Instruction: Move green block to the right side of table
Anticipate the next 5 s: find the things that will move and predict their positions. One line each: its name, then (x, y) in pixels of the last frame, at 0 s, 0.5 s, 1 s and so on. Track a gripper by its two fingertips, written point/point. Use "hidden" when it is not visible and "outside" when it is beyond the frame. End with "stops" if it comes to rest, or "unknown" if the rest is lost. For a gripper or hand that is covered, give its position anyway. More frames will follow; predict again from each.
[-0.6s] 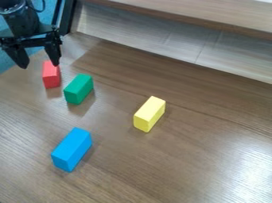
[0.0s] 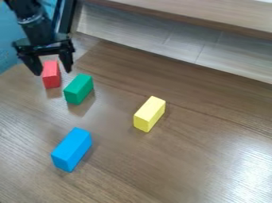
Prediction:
green block: (79, 89) (79, 89) (79, 89) (78, 89) (76, 89) (88, 87) (110, 85) (113, 106) (123, 130) (141, 143) (161, 149)
black robot gripper: (38, 75)/(68, 72) (46, 80)/(76, 78) (55, 85)/(83, 84) (59, 89)/(88, 89) (62, 91)/(87, 91) (76, 89)/(98, 90) (96, 86)/(118, 88) (99, 106)/(121, 110) (109, 128)/(131, 135) (128, 139)/(149, 148) (148, 145)/(170, 155)

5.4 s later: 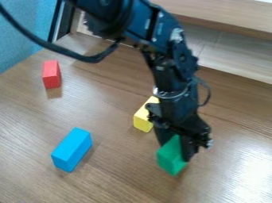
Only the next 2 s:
green block: (177, 155) (196, 156) (201, 161) stops
black robot gripper: (165, 149)/(187, 161) (182, 151)/(205, 164) (187, 156)/(209, 170) (180, 156)/(211, 174) (161, 131)/(195, 145)

